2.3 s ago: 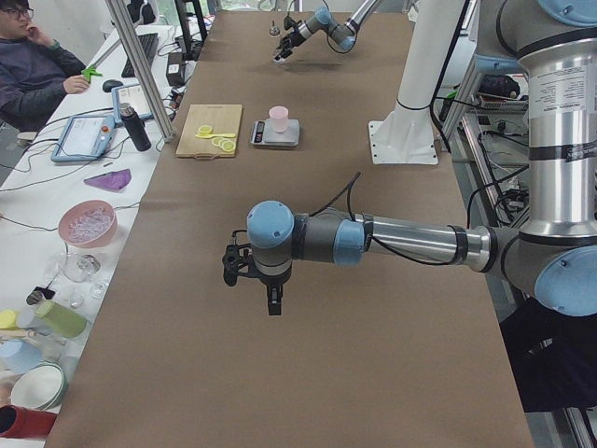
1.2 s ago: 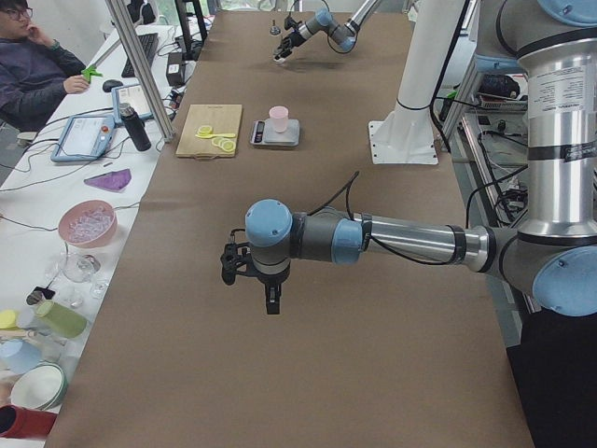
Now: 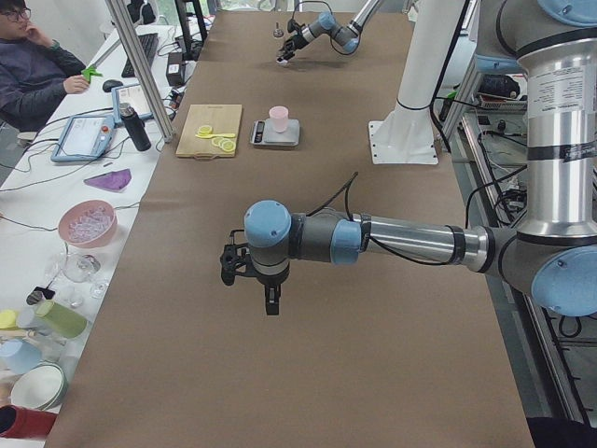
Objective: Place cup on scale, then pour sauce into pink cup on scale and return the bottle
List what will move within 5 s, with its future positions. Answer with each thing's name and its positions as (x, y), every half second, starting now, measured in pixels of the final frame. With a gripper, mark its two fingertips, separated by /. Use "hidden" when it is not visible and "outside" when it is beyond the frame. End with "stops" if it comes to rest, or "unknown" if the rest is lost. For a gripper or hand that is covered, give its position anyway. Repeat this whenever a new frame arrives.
robot's right gripper: (280, 66)/(280, 59) (280, 67)/(281, 60) (281, 67)/(281, 58) (282, 68)/(282, 58) (290, 62)/(289, 53) (300, 56)/(298, 48) (302, 52)/(301, 44) (301, 30)/(299, 23) (293, 13)/(292, 7) stops

